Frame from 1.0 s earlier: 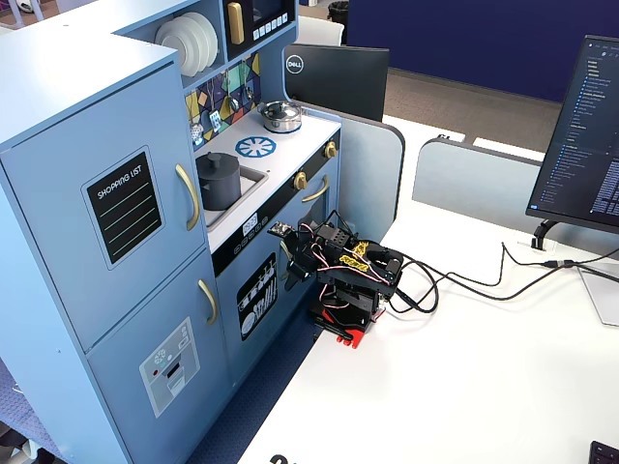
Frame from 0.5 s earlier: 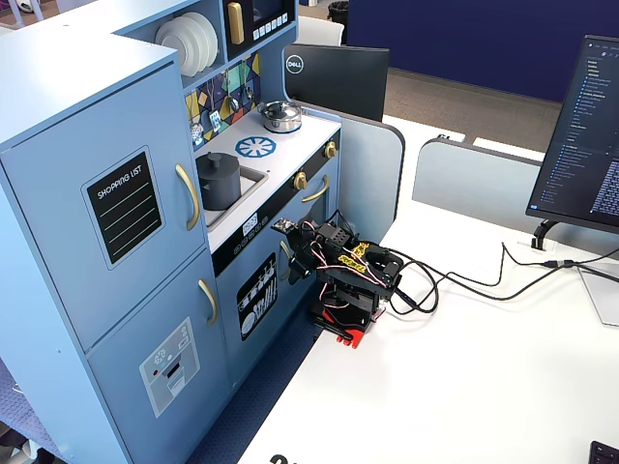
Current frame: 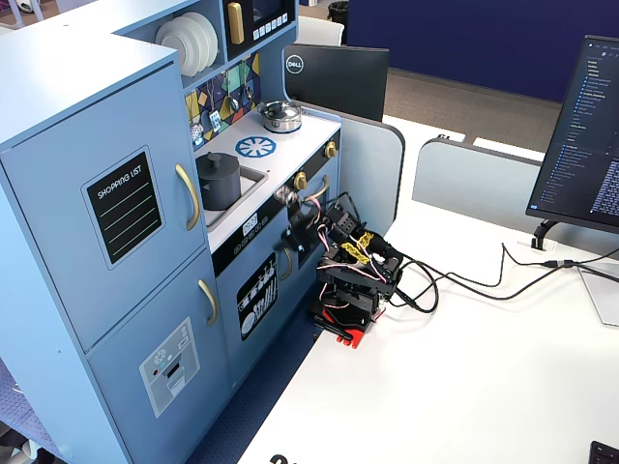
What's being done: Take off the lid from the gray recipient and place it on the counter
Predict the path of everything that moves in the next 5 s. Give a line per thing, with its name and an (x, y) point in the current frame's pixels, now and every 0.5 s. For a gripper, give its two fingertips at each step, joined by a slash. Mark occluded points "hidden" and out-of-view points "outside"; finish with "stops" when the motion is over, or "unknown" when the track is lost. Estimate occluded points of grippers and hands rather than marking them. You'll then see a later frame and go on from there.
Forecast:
gray pot lid: (217, 164) (217, 164) (217, 164) (217, 164) (217, 165) (216, 158) (222, 147) (255, 143) (269, 148) (270, 155) (270, 157)
black robot gripper: (274, 248)/(277, 246) (244, 181)/(251, 172) (226, 174)/(230, 163) (208, 166)/(209, 155) (204, 167)/(206, 160) (203, 159)/(206, 153) (211, 146)/(215, 140) (248, 140)/(253, 136) (264, 144)/(269, 141) (264, 152)/(270, 149) (261, 153)/(271, 149)

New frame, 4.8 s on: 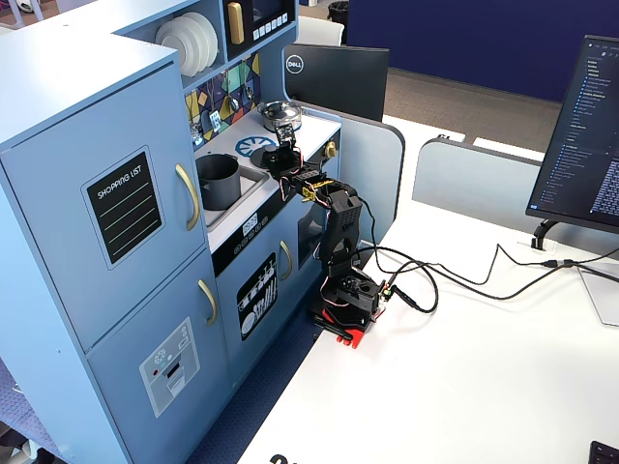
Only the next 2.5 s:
black robot gripper: (263, 154)/(270, 150) (258, 152)/(273, 148) (256, 156)/(273, 151) (267, 196)/(275, 190) (280, 268)/(283, 265) (289, 288)/(291, 286)

